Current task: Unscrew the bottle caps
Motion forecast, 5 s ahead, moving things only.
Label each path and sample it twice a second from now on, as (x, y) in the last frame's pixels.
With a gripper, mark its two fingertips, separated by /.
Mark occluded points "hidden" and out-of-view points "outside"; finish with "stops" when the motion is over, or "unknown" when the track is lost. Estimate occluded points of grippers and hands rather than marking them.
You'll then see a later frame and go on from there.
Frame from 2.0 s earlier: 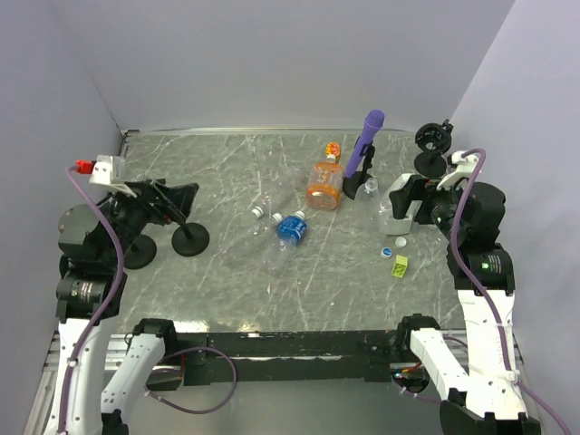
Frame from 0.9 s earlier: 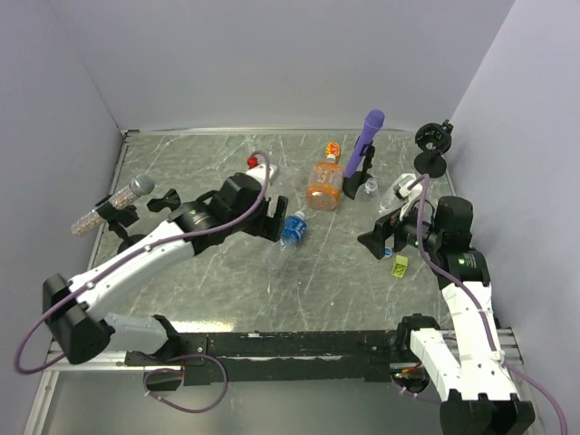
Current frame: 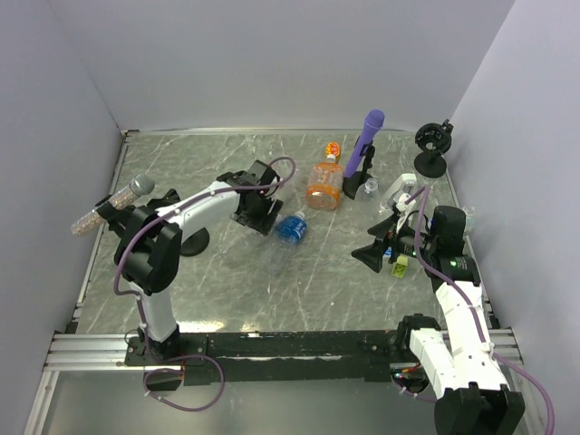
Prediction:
clear plastic bottle: (251, 241) (252, 242) (252, 246) (253, 246) (281, 264) (294, 267) (295, 267) (296, 268) (296, 269) (297, 275) (300, 274)
white bottle cap: (277, 217) (276, 217) hidden hidden (313, 247) (330, 252) (332, 254) (332, 257) (333, 257) (334, 257) (334, 250)
clear plastic bottle: (280, 192) (279, 191) (269, 184) (259, 176) (254, 173) stops
robot's left gripper: (246, 225)/(266, 235) (246, 228)/(264, 237) (242, 237)/(257, 244) (248, 226)/(264, 237) (291, 258)/(299, 278) (304, 261)/(311, 281) (306, 261)/(313, 281) (307, 265)/(313, 286) (314, 277)/(315, 298) (304, 264)/(313, 285) (302, 260)/(314, 280)
robot's right gripper: (352, 251)/(368, 230) (353, 251)/(369, 230) (353, 251)/(369, 229) (353, 256)/(367, 232) (346, 251)/(352, 228) (331, 264)/(337, 248) (328, 263)/(333, 250) (330, 264)/(332, 258) (336, 276)/(333, 263) (337, 257)/(342, 240) (329, 255)/(334, 248)

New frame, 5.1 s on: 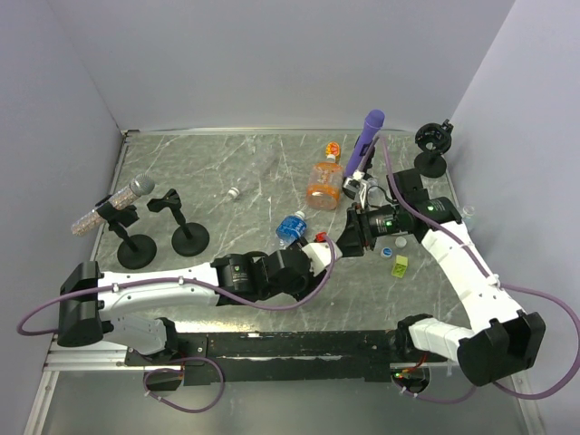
clear plastic bottle: (301, 274) (296, 277) (292, 282) (288, 285) (297, 291) (306, 290) (306, 289) (303, 289) (300, 288) (300, 283) (300, 282)
white bottle cap: (334, 249) (333, 259) (330, 269) (323, 266) (329, 267) (337, 264) (339, 263) (337, 264) (334, 265) (332, 257) (332, 256)
robot's left gripper: (302, 261)/(315, 279) (307, 271)/(316, 293) (305, 277)/(311, 299) (293, 274)/(303, 295) (297, 274)/(308, 294) (307, 270)/(319, 291) (309, 273)/(320, 293) (313, 271)/(318, 293) (302, 270)/(311, 291) (301, 263)/(314, 282) (304, 264)/(317, 283)
robot's right gripper: (328, 255)/(333, 250) (335, 268)/(334, 258) (337, 278)/(332, 253) (343, 259)/(349, 230) (341, 257)/(347, 237) (338, 269)/(340, 256) (340, 268)/(340, 262) (338, 265)/(335, 253) (338, 260)/(344, 235) (333, 258)/(341, 249) (333, 256)/(336, 253)

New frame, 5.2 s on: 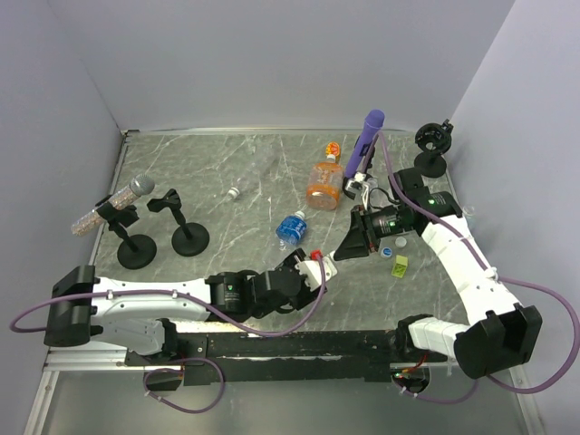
white bottle cap: (333, 256) (328, 260) (328, 260) (330, 256) (329, 250) (330, 251) (331, 256) (331, 272) (331, 264) (332, 256) (332, 260)
robot's left gripper: (305, 264)/(317, 284) (306, 272)/(311, 293) (296, 265)/(304, 285) (298, 261)/(310, 281) (300, 258)/(314, 277) (303, 259)/(316, 278) (305, 264)/(318, 284) (310, 280)/(315, 301) (306, 272)/(316, 294) (304, 262)/(316, 282) (306, 264)/(318, 285)
robot's right gripper: (334, 257)/(336, 254) (332, 269)/(330, 257) (338, 261)/(340, 226) (333, 251)/(343, 241) (330, 254)/(338, 249) (331, 252)/(334, 249) (333, 257)/(334, 254) (334, 276)/(331, 263) (337, 260)/(343, 236) (331, 259)/(338, 253) (333, 258)/(336, 254)

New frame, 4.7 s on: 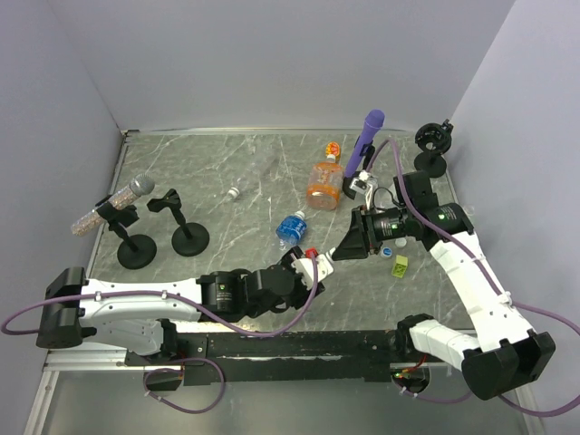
white bottle cap: (333, 254) (331, 265) (329, 261) (332, 264) (335, 260) (337, 259) (334, 260) (331, 262) (328, 263) stops
robot's left gripper: (305, 263)/(318, 283) (308, 273)/(317, 294) (309, 276)/(314, 298) (305, 274)/(315, 295) (308, 266)/(321, 286) (309, 267)/(321, 287) (311, 275)/(319, 297) (311, 277)/(317, 298) (303, 275)/(310, 295) stops
robot's right gripper: (332, 257)/(336, 253) (334, 270)/(333, 261) (332, 278)/(329, 257) (340, 256)/(349, 233) (338, 265)/(349, 254) (339, 263)/(343, 259) (339, 274)/(338, 264) (337, 274)/(335, 251) (336, 268)/(338, 240) (331, 264)/(334, 246) (326, 265)/(329, 251)

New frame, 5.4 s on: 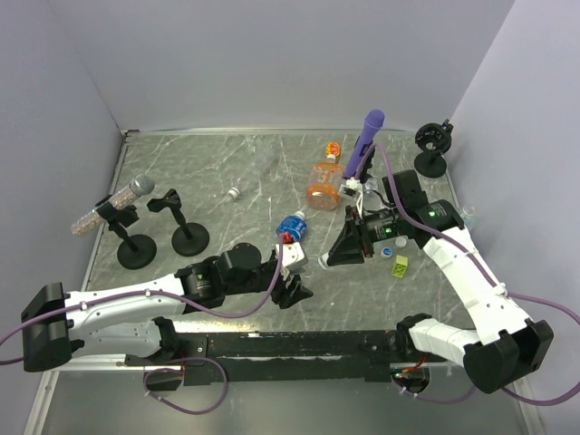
clear plastic bottle: (289, 277) (284, 276) (273, 273) (262, 264) (251, 248) (227, 220) (220, 213) (221, 221) (217, 225) (213, 227) (212, 233)
white bottle cap: (324, 261) (334, 248) (344, 251) (351, 251) (343, 250) (303, 216) (265, 213) hidden hidden hidden hidden
robot's left gripper: (304, 272)/(312, 292) (300, 270)/(308, 291) (291, 267)/(300, 287) (276, 254)/(288, 273) (264, 234)/(279, 250) (243, 202)/(261, 218) (227, 202)/(246, 219) (228, 209)/(246, 225) (225, 218)/(243, 232) (222, 220)/(240, 234) (217, 222)/(234, 236)
robot's right gripper: (327, 262)/(328, 255) (334, 252)/(335, 245) (342, 254)/(344, 245) (351, 256)/(355, 247) (347, 261)/(351, 252) (315, 250)/(318, 244) (234, 201)/(240, 198) (234, 207)/(241, 205) (222, 211)/(229, 210) (216, 205)/(229, 204) (254, 203)/(261, 194)

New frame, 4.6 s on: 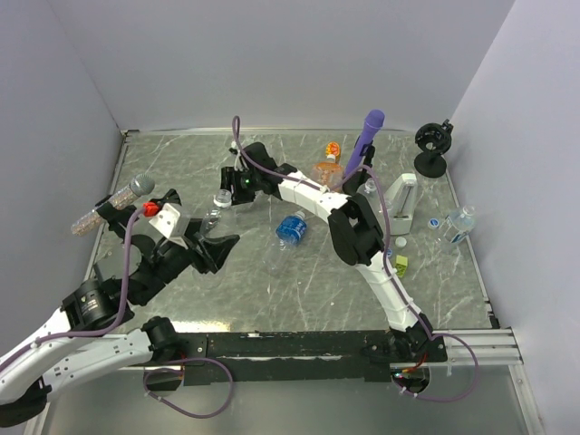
clear plastic bottle: (212, 227) (212, 234) (231, 228) (271, 210) (279, 206) (285, 204) (288, 213) (291, 217) stops
robot's left gripper: (220, 220)/(239, 234) (218, 222)/(234, 236) (242, 220)/(256, 234) (277, 202)/(291, 212) (291, 192)/(306, 201) (284, 194)/(307, 204) (240, 168)/(263, 179) (285, 195)/(303, 204) (281, 196)/(298, 204) (276, 187)/(293, 195) (282, 190)/(294, 197)
robot's right gripper: (216, 205)/(229, 204) (268, 205)/(274, 191) (294, 237)/(294, 205) (290, 246)/(285, 222) (282, 238)/(282, 220) (284, 237)/(284, 229) (291, 245)/(290, 234) (292, 251)/(291, 239) stops

